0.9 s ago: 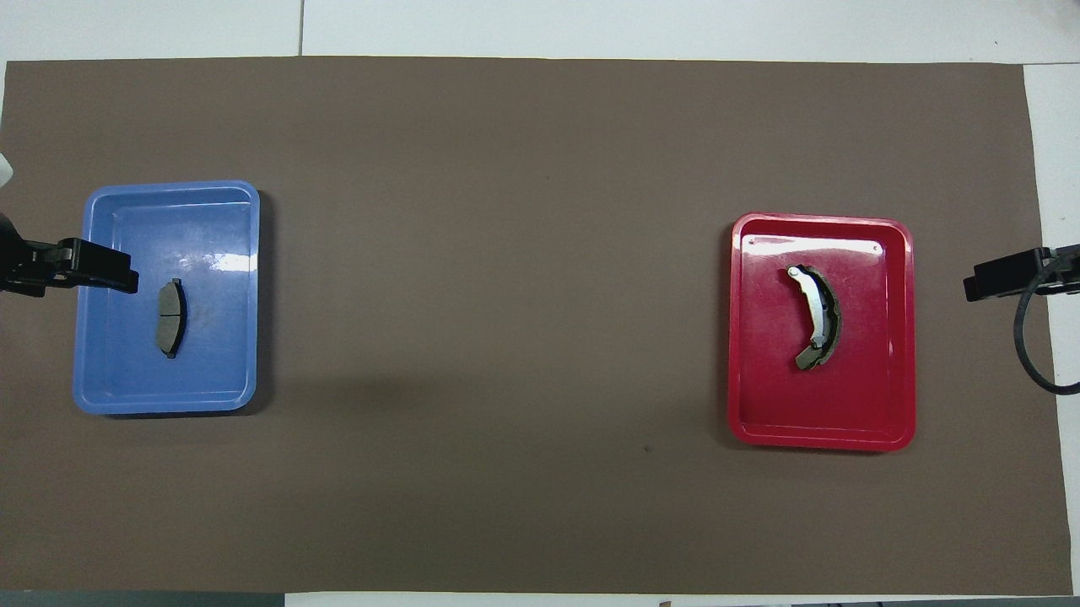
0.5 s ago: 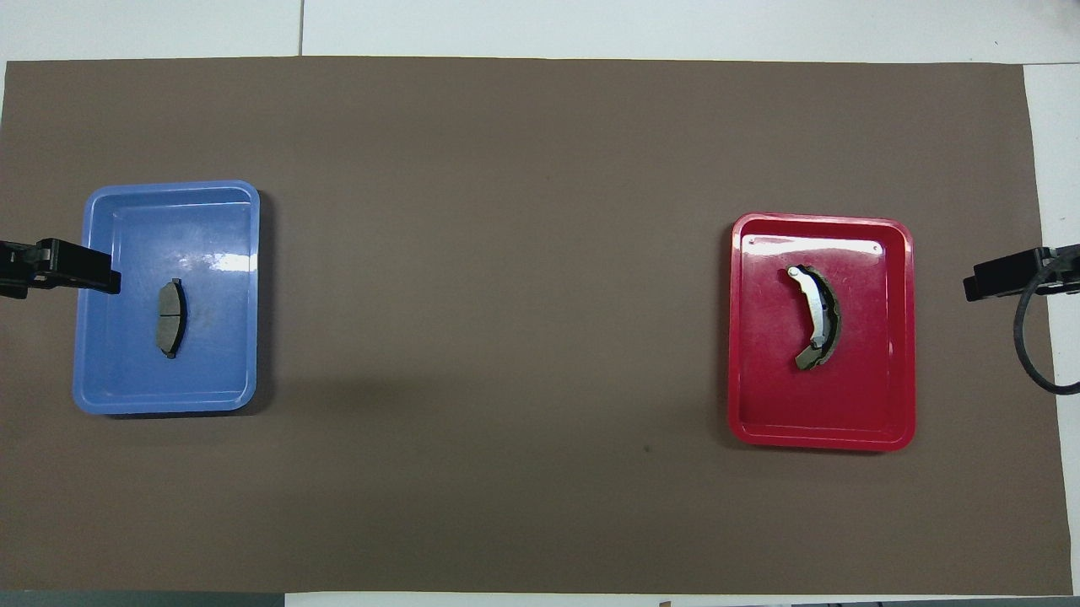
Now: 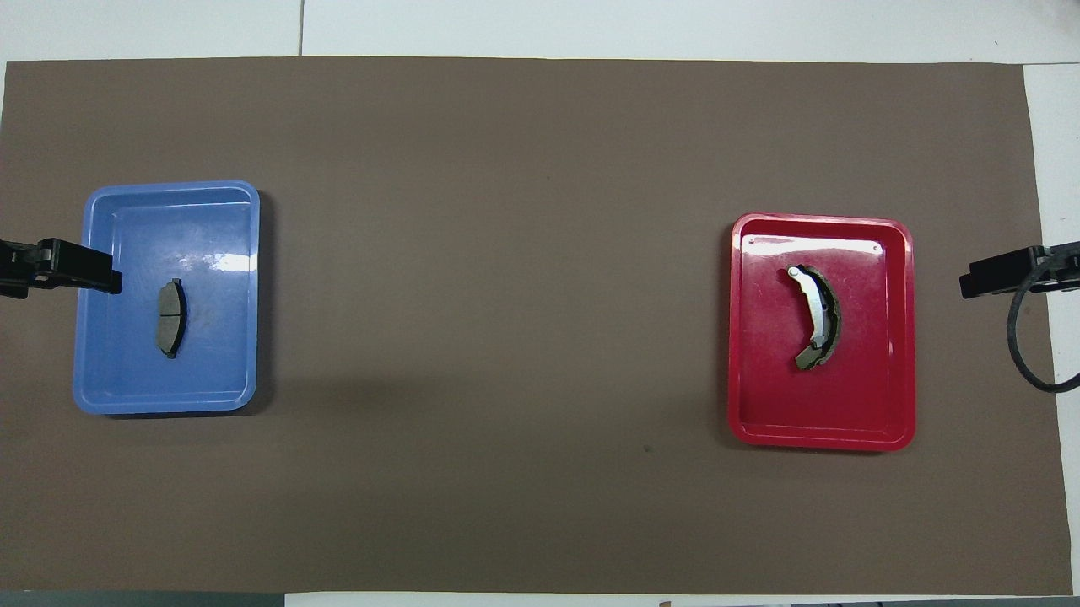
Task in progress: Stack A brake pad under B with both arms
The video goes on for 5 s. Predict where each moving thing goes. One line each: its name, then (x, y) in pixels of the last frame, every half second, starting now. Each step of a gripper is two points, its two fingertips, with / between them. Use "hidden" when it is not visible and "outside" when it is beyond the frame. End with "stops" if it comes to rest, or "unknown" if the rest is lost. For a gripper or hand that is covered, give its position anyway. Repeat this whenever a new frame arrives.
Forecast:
dark grey brake pad: (170, 317) (170, 317) (170, 317) (170, 317) (170, 317) (170, 317) (158, 299) (251, 284) (401, 295) (474, 311) (483, 315)
curved silver and dark brake shoe: (817, 315) (817, 315) (817, 315) (817, 315) (817, 315) (817, 313) (824, 297) (839, 274) (845, 265) stops
robot's left gripper: (105, 280)/(16, 286) (107, 267)/(19, 273) (117, 276)/(42, 279) (152, 284)/(89, 286) (180, 302)/(122, 304) (186, 313)/(140, 314) (162, 295)/(138, 295) (242, 265)/(217, 268) (428, 286)/(404, 287) (486, 298)/(463, 298) (493, 308)/(470, 308)
robot's right gripper: (1063, 279)/(969, 286) (960, 285)/(883, 293) (874, 291)/(811, 297) (858, 310)/(800, 314) (846, 313)/(804, 317) (837, 314)/(810, 316) (846, 298)/(818, 300) (864, 268)/(834, 271) stops

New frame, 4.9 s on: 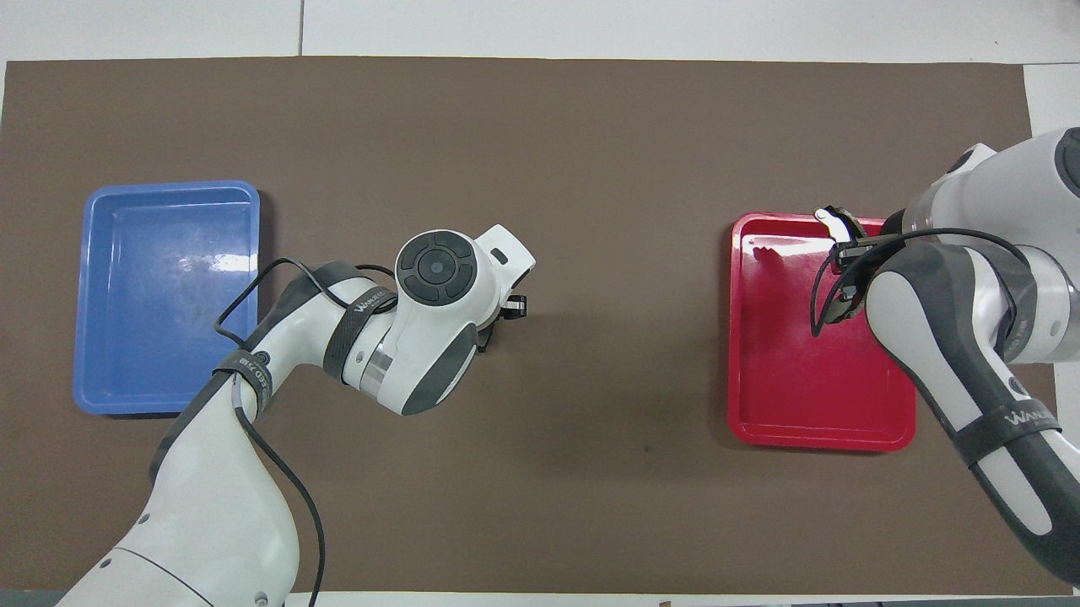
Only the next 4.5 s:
curved silver and dark brake shoe: (845, 265) (838, 263) (776, 254) (620, 267) (516, 295) (488, 309) stops
robot's left gripper: (491, 306)/(468, 306) (500, 307)/(462, 308) (452, 275)/(391, 280) (298, 254)/(230, 256) (146, 241)/(68, 253) (90, 252)/outside (93, 260)/(2, 273) stops
robot's right gripper: (869, 263)/(839, 266) (868, 263)/(838, 266) (825, 254)/(795, 259) (637, 268)/(606, 270) (528, 306)/(501, 308) (511, 311)/(485, 314) (512, 313)/(486, 316) (531, 308)/(477, 315) (682, 236)/(608, 232) (993, 256)/(901, 252)

